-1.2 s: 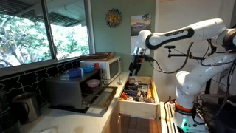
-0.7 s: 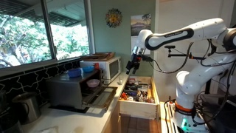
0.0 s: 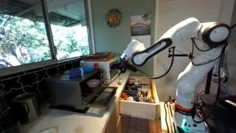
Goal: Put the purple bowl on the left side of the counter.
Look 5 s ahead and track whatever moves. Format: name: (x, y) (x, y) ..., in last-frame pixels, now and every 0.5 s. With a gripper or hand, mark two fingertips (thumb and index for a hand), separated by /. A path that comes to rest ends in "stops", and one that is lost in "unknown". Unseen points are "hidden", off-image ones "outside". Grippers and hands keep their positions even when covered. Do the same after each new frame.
human hand: (219, 77)/(216, 79) (219, 73)/(216, 76) (218, 70)/(216, 73) (218, 68)/(215, 71) (218, 66)/(215, 69) (218, 67)/(215, 69) (218, 68)/(215, 70) (218, 69)/(215, 71) (219, 64)/(216, 66) (221, 57)/(218, 60) (225, 54)/(223, 57)
gripper: (118, 75)/(110, 73) (116, 76)/(108, 73) (115, 78)/(106, 75) (110, 82)/(102, 77) (109, 82)/(101, 77) (105, 83)/(100, 80) (104, 84)/(99, 81) (102, 85)/(98, 82) (100, 86)/(97, 84) (98, 86)/(97, 86) (98, 87)/(98, 87)

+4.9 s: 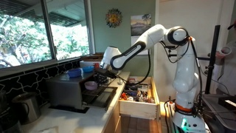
purple bowl: (91, 86) (94, 82) (96, 86) (93, 94) (79, 112) (78, 109) (77, 114) (76, 118) (75, 121) stops
human hand: (222, 52)/(219, 55) (232, 57)/(233, 60) outside (233, 63)/(235, 66) (230, 60)/(233, 63) (232, 69)/(234, 73) (234, 70)/(235, 73) (234, 71)/(235, 74) (231, 67)/(233, 70) (225, 49)/(228, 52) (223, 45)/(226, 47)
gripper: (98, 87)/(97, 87) (102, 82)/(101, 82) (105, 86)/(104, 86) (101, 93)/(101, 93) (90, 110)/(89, 110) (89, 107)/(88, 107) (85, 114)/(85, 114) (86, 116)/(85, 116) (85, 120)/(84, 120) (85, 107)/(76, 106) (91, 89)/(77, 85)

